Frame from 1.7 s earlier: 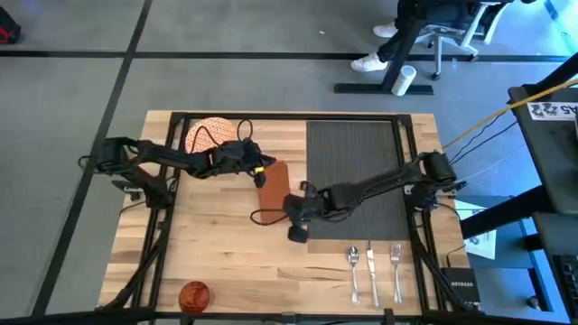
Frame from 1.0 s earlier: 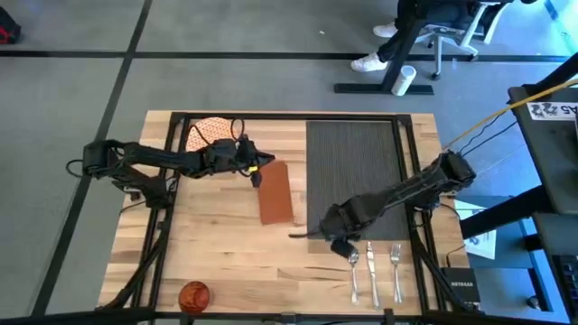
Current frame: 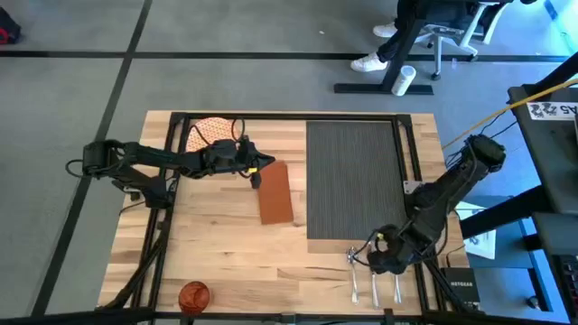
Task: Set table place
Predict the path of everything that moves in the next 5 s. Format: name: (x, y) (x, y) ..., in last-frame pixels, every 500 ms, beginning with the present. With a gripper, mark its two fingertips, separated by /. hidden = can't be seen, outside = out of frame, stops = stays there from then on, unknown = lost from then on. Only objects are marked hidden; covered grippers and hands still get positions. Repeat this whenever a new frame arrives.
right gripper: (383, 267)/(374, 261) (389, 269)/(378, 262) (392, 269)/(380, 263) (395, 269)/(382, 264) (397, 271)/(383, 266) (398, 274)/(385, 270) (400, 277)/(386, 273) (402, 278)/(388, 275) (403, 278)/(391, 276) (403, 277)/(393, 276) (401, 275)/(396, 274)

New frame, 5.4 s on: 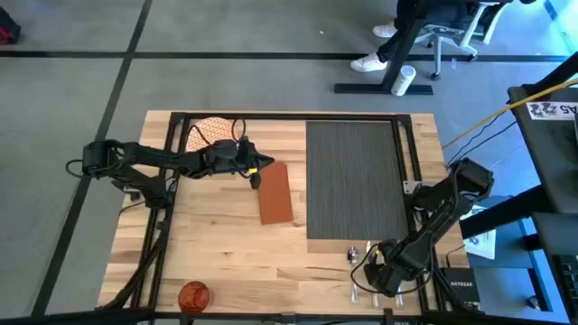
silver fork: (398, 274) (398, 274) (388, 267) (365, 250) (336, 220) (306, 188) (290, 182) (282, 186) (278, 189) stops
right gripper: (399, 274)/(396, 274) (399, 274)/(396, 274) (390, 268)/(386, 267) (367, 250)/(363, 250) (338, 221)/(334, 220) (308, 189)/(305, 189) (292, 183)/(289, 184) (284, 186)/(280, 187) (280, 188)/(276, 189) stops

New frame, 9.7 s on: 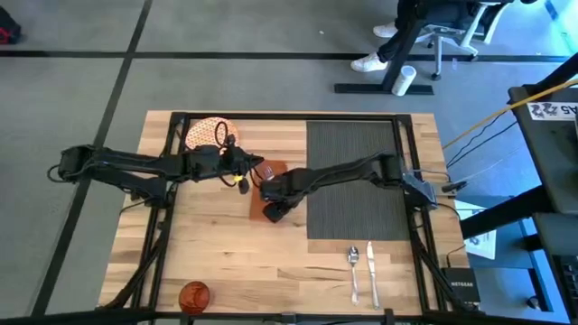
left gripper: (265, 160)/(264, 157) (265, 160)/(264, 157) (265, 160)/(264, 157) (265, 159)/(264, 157) (265, 159)/(264, 157) (262, 157)/(261, 155) (248, 149)/(247, 147) (235, 144)/(234, 142) (227, 143)/(226, 140) (219, 142)/(218, 139) (218, 141)/(217, 138)

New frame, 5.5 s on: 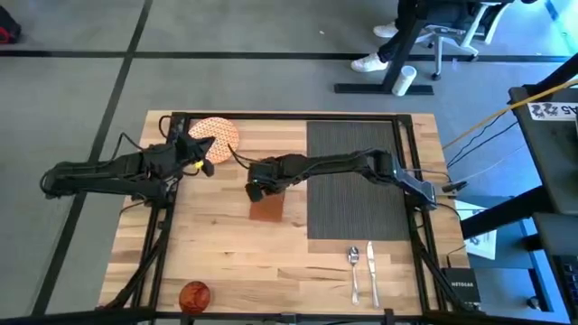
silver fork: (272, 188) (268, 189) (268, 191) (272, 191) (272, 191) (272, 191) (272, 191) (272, 191) (265, 197) (262, 200) (262, 200)
rust-brown folded napkin: (268, 190) (268, 190) (269, 190) (271, 190) (271, 190) (272, 190) (272, 190) (272, 190) (265, 196) (262, 200) (262, 200)
left gripper: (216, 139)/(214, 136) (215, 139)/(214, 136) (214, 140)/(213, 138) (214, 140)/(213, 137) (214, 141)/(213, 138) (214, 141)/(213, 139) (213, 141)/(212, 139) (210, 139)/(209, 137) (206, 137)/(204, 135) (212, 145)/(210, 143) (231, 163)/(230, 162)
right gripper: (274, 187)/(270, 189) (270, 188)/(266, 188) (269, 190)/(266, 190) (274, 190)/(270, 190) (275, 187)/(269, 187) (277, 184)/(268, 184) (277, 185)/(267, 185) (276, 190)/(267, 190) (271, 194)/(261, 192) (268, 188)/(260, 184) (277, 162)/(276, 153)

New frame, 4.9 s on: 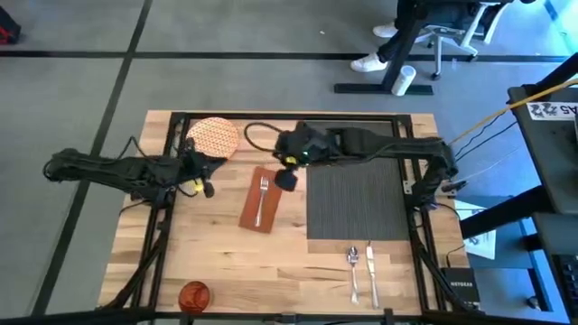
silver fork: (262, 200) (262, 200) (262, 200) (262, 200) (263, 200) (256, 203) (247, 206) (238, 210) (238, 214) (238, 214) (233, 221)
rust-brown folded napkin: (262, 200) (262, 200) (262, 200) (262, 200) (263, 200) (256, 202) (247, 205) (238, 209) (238, 214) (238, 214) (233, 220)
left gripper: (228, 160)/(227, 158) (242, 175)/(241, 173) (250, 186)/(249, 182) (254, 193)/(256, 183) (254, 198)/(257, 185) (246, 203)/(249, 192) (237, 208)/(239, 200) (228, 215)/(230, 208) (229, 230)/(232, 225) (232, 242)/(236, 237) (223, 248)/(227, 243)
right gripper: (276, 159)/(275, 150) (282, 174)/(281, 166) (291, 186)/(291, 182) (294, 189)/(295, 186) stops

